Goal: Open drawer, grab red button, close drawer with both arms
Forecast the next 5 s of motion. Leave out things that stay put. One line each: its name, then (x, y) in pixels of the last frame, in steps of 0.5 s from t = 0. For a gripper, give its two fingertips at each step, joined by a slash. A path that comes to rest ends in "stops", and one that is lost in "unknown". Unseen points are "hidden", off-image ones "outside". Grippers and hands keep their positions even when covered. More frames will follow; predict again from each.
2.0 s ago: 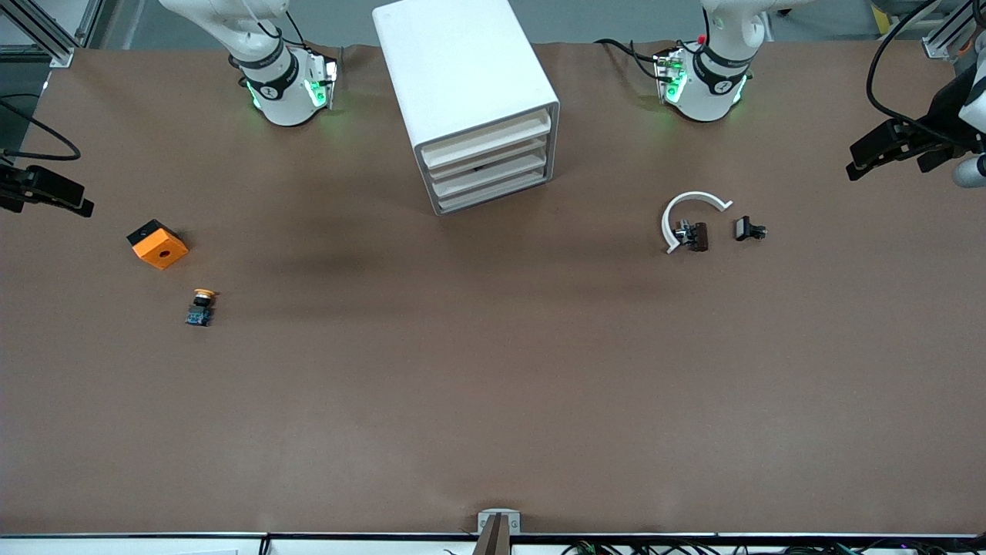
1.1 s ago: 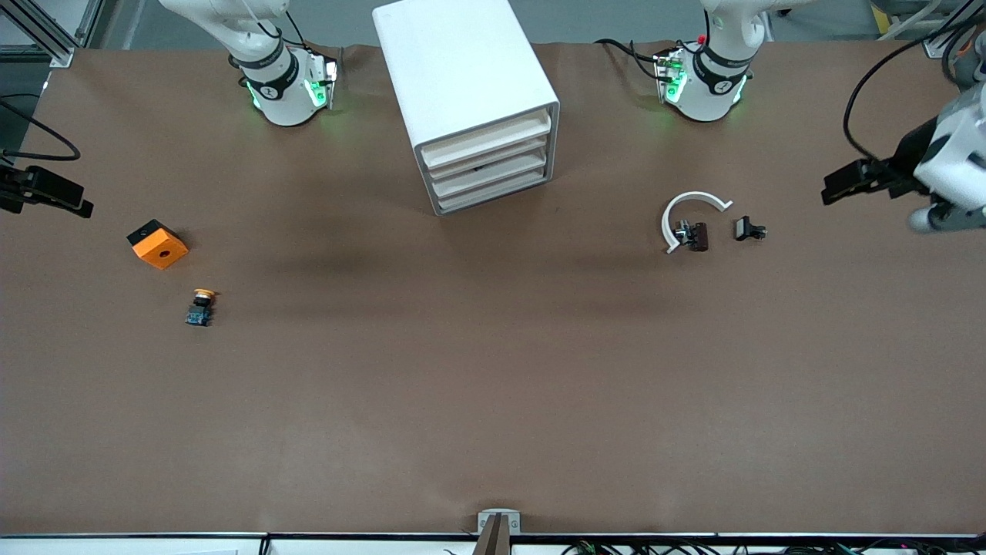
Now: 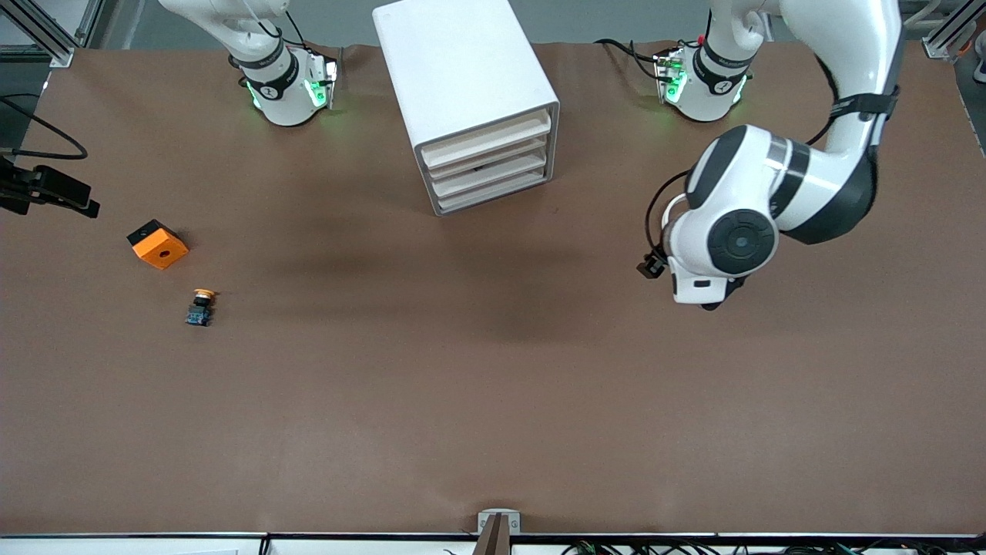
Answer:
white drawer: (481, 134) (481, 134) (481, 134) (481, 134) (481, 134) (481, 134) (482, 138) (484, 144) (487, 151) (495, 171) (501, 185)
red push button: hidden hidden hidden hidden hidden hidden hidden hidden (498, 157) (507, 178) (513, 193)
robot's left gripper: (649, 255)/(682, 217) (592, 237)/(604, 194) (548, 212)/(549, 174) (531, 197)/(530, 164) (514, 168)/(512, 141) (510, 161)/(508, 143) (507, 156)/(506, 142) (506, 150)/(505, 145) (517, 171)/(516, 167) (535, 206)/(535, 201) (550, 230)/(549, 217)
robot's right gripper: (30, 208)/(95, 211) (72, 207)/(136, 211) (121, 191)/(183, 201) (183, 173)/(242, 191) (239, 153)/(291, 177) (282, 145)/(331, 175) (331, 148)/(374, 182) (376, 146)/(417, 181) (414, 148)/(451, 184) (450, 153)/(482, 189) (480, 165)/(510, 200)

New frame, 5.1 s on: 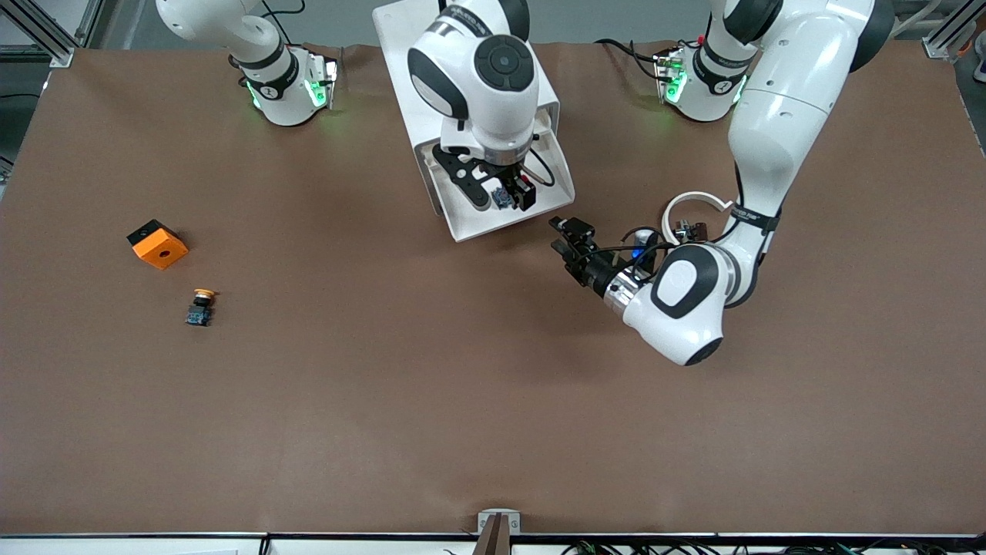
red push button: (513, 193) (513, 193) (513, 193) (513, 193) (513, 193) (513, 193) (503, 194) (473, 198) (396, 205) (331, 333) (327, 341)
robot's left gripper: (554, 238)/(552, 218) (603, 286)/(598, 248) (670, 309)/(668, 259) (705, 293)/(719, 239) (709, 268)/(743, 223) (703, 261)/(739, 217) (674, 269)/(711, 228) (641, 289)/(678, 252) (605, 313)/(642, 282) (542, 300)/(583, 284) (529, 268)/(570, 253)
robot's right gripper: (485, 170)/(515, 204) (479, 189)/(507, 222) (479, 187)/(506, 219) (485, 192)/(511, 221) (494, 202)/(506, 216) (494, 202)/(506, 216) (487, 199)/(500, 212) (458, 197)/(473, 211) (389, 219)/(408, 231) (290, 248)/(312, 256) (247, 291)/(269, 295)

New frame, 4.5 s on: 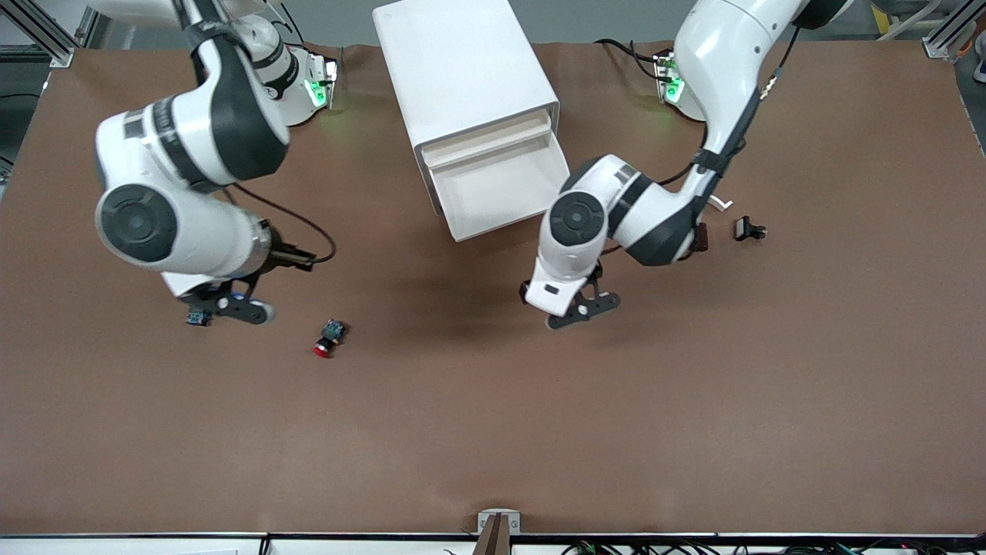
white drawer: (501, 185) (501, 185) (500, 182) (493, 164) (492, 161) (491, 160) (491, 160) (491, 160) (490, 156) (484, 143) (481, 134)
robot's left gripper: (539, 297)/(580, 281) (529, 266)/(569, 252) (514, 233)/(554, 220) (499, 211)/(538, 197) (495, 205)/(533, 191) (495, 211)/(533, 196) (504, 227)/(542, 209) (502, 226)/(540, 208) (487, 207)/(526, 192) (471, 188)/(509, 175) (466, 180)/(504, 166)
robot's right gripper: (283, 251)/(306, 258) (248, 292)/(269, 296) (286, 311)/(307, 320) (311, 332)/(331, 341) (313, 336)/(333, 346) (315, 332)/(336, 342) (300, 304)/(330, 317) (279, 269)/(329, 285) (197, 238)/(254, 246) (101, 228)/(159, 234) (78, 219)/(137, 225)

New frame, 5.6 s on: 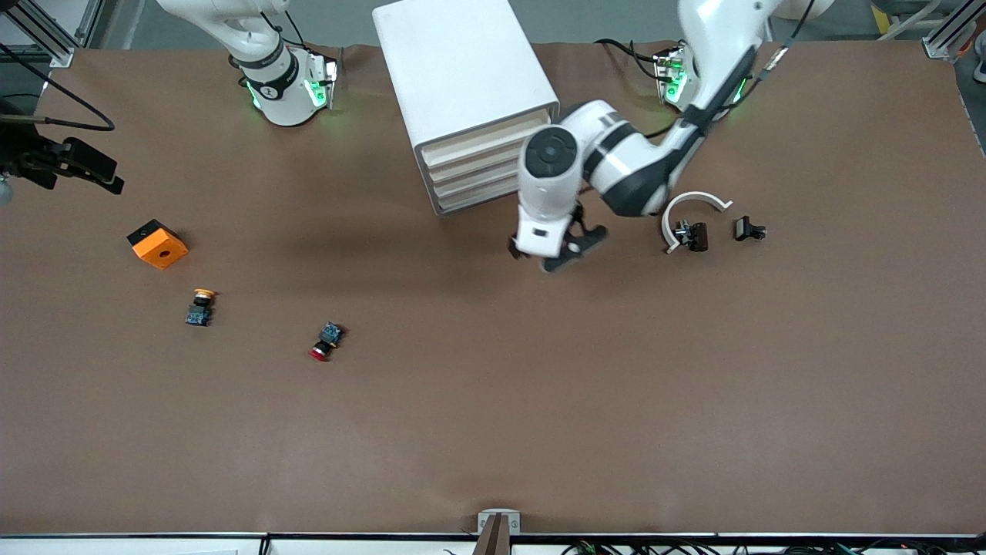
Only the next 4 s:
robot's left gripper: (529, 252)/(566, 228) (656, 305)/(690, 269) (764, 315)/(800, 273) (823, 291)/(867, 251) (887, 223)/(944, 199) (858, 169)/(922, 157) (826, 166)/(892, 162) (828, 171)/(895, 167) (841, 176)/(909, 171)
robot's right gripper: (57, 184)/(118, 188) (36, 177)/(100, 181) stops

